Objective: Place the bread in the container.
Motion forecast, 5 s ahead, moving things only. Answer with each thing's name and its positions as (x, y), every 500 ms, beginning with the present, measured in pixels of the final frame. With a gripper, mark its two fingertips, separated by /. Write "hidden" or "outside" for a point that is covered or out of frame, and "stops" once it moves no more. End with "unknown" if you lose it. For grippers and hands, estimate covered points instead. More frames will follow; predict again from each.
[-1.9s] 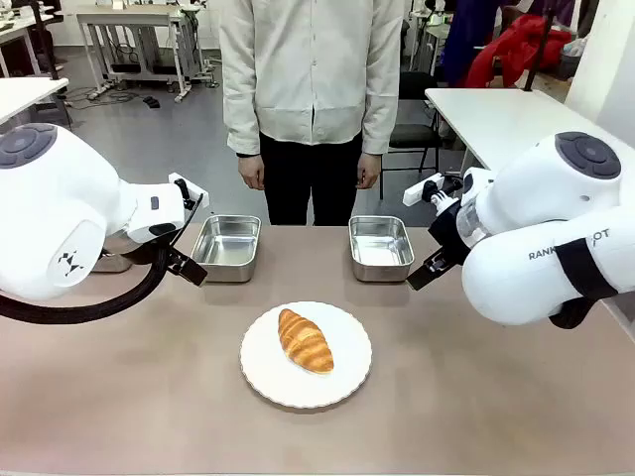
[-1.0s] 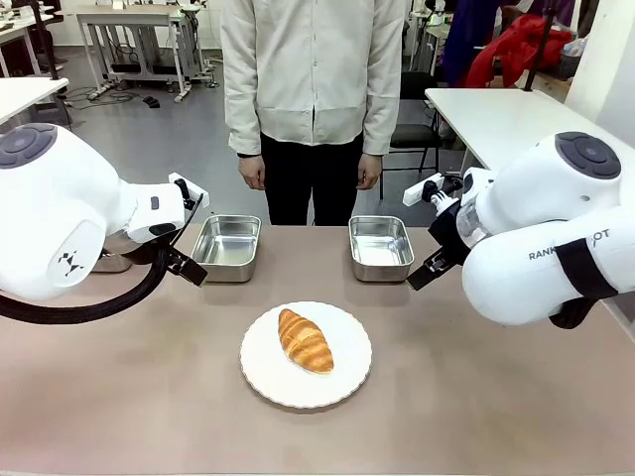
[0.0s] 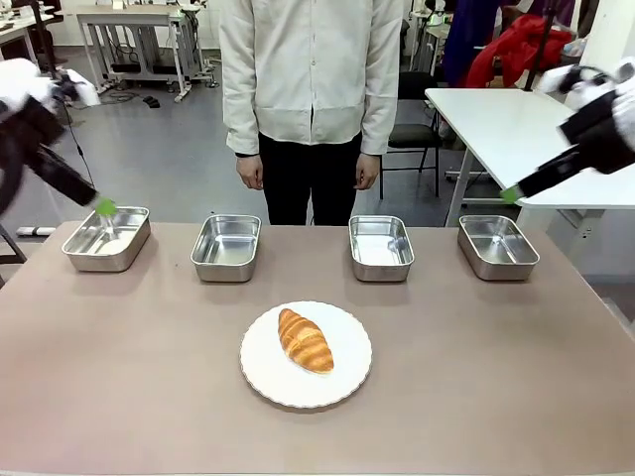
robot's left gripper: (114, 214)/(93, 193) (46, 212)/(39, 185) (52, 212)/(45, 185) (15, 180)/(8, 157) (3, 154)/outside outside outside stops
robot's right gripper: (532, 182)/(501, 198) (578, 191)/(553, 210) (578, 188)/(552, 207) (602, 172)/(577, 190) (612, 155)/(592, 168) (617, 158)/(600, 167) (622, 163)/(606, 170) stops

